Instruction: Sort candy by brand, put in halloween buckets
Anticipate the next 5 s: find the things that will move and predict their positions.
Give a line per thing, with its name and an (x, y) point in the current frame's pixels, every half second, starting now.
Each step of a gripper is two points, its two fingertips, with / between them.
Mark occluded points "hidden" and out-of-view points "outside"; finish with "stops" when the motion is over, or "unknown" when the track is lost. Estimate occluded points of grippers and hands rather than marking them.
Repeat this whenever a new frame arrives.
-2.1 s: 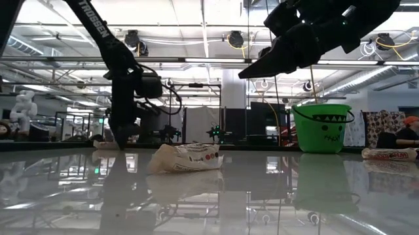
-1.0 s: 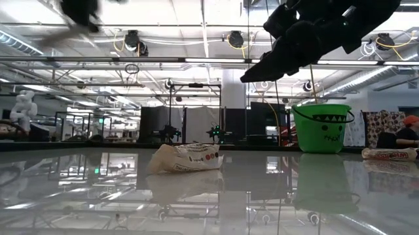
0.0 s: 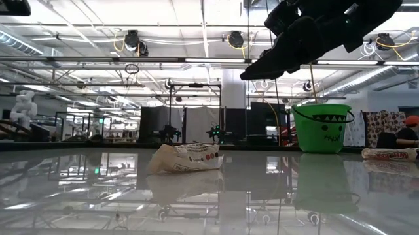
Whoppers candy packet: hidden hidden hidden hidden hidden hidden hidden hidden hidden (416, 99) (369, 92)
robot's left gripper: outside (62, 5)/(60, 1) (164, 61)/(163, 61) (239, 30)/(237, 28) (256, 22)/(247, 10) (259, 24)/(253, 13) (255, 33)/(249, 22) (255, 35)/(250, 24) (253, 66)/(247, 55) (314, 83)/(308, 79) (330, 52)/(321, 40)
robot's right gripper: (246, 73)/(240, 78) (246, 73)/(240, 78) (286, 88)/(277, 99) (352, 68)/(346, 84) outside outside outside outside outside outside (389, 103)/(389, 103)

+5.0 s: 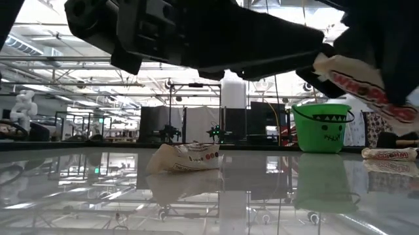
Whoppers candy packet: (369, 92) (355, 79) (355, 80) (354, 81) (330, 62) (224, 32) (65, 11) hidden hidden hidden hidden
robot's left gripper: (330, 52)/(321, 40) (329, 55)/(321, 44) (327, 53)/(324, 49) (325, 54)/(325, 53) (320, 54)/(319, 53) (222, 0)/outside outside outside outside outside outside
robot's right gripper: (389, 103)/(389, 103) (358, 87)/(358, 87) (359, 87)/(359, 87) (382, 96)/(341, 112) outside/(362, 118) outside/(374, 108) (395, 70)/(340, 96) (388, 72)/(336, 96) stops

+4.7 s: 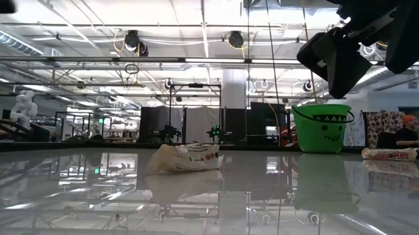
Whoppers candy packet: (185, 159) (185, 159) (185, 159) (185, 159) (185, 159) (185, 159) (185, 159) (183, 157) (188, 115) (158, 54) hidden
robot's left gripper: outside (107, 5)/outside (194, 75)/(185, 72) (264, 71)/(263, 55) (230, 132)/(232, 132) (209, 145)/(218, 146) (203, 151)/(211, 155) (199, 159)/(203, 162) (208, 150)/(209, 151) (200, 50)/(200, 49) outside
robot's right gripper: (389, 72)/(336, 96) (389, 73)/(336, 97) (372, 85)/(329, 102) (337, 105)/(310, 107) (311, 113)/(296, 108) (312, 121)/(297, 116) (304, 123)/(292, 117) (310, 122)/(304, 118) (324, 105)/(317, 104) (325, 113)/(316, 114) (326, 132)/(326, 128)

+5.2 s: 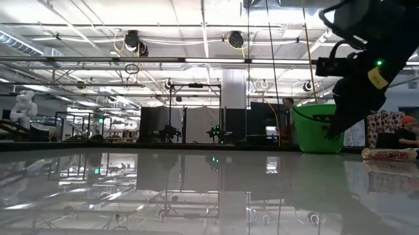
Whoppers candy packet: (390, 154) (390, 154) (390, 154) (390, 154) (386, 154) (347, 142) (292, 81) (305, 22) (319, 14) (317, 20) (311, 24)
robot's left gripper: outside outside (21, 0)/outside (69, 5)/outside (70, 15)/(53, 2) (84, 12)/outside (158, 27)/(146, 19) (247, 35)/(245, 21) (268, 18)/(270, 2) outside (322, 22)/(334, 8)
robot's right gripper: (328, 136)/(332, 132) (338, 140)/(345, 134) (363, 142)/(374, 134) (361, 150)/(370, 143) (368, 163)/(374, 158) (326, 152)/(326, 151) (263, 82)/(263, 82) outside outside outside outside

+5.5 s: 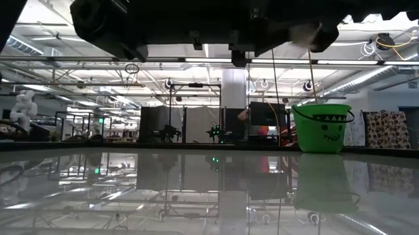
Whoppers candy packet: (305, 29) (294, 143) (293, 159) (295, 159) (299, 159) (300, 151) (262, 96) hidden hidden hidden hidden
robot's left gripper: (320, 20)/(332, 6) (324, 58)/(335, 49) (304, 122)/(308, 122) (309, 127)/(312, 127) (332, 150)/(337, 153) (335, 151)/(335, 151) (230, 53)/(229, 52) outside outside (24, 20)/outside (126, 45)/(123, 51)
robot's right gripper: outside outside/(284, 8) (300, 14)/(290, 32) (301, 14)/(290, 32) (301, 16)/(290, 34) (301, 16)/(290, 34) (302, 17)/(290, 34) (301, 17)/(290, 35) (301, 17)/(290, 34) (300, 17)/(290, 34) (266, 28)/(265, 39)

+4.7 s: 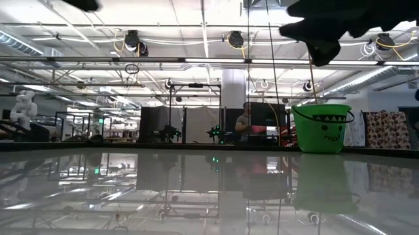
robot's left gripper: (96, 9)/(88, 9) (124, 59)/(122, 65) (131, 16)/(133, 13) (137, 46)/(139, 43) (128, 66)/(129, 63) (125, 71)/(128, 67) stops
robot's right gripper: (290, 14)/(282, 31) (270, 26)/(270, 34) (294, 36)/(295, 38) (302, 73)/(302, 73) (314, 102)/(314, 102) (310, 86)/(310, 86) (312, 95)/(312, 95) stops

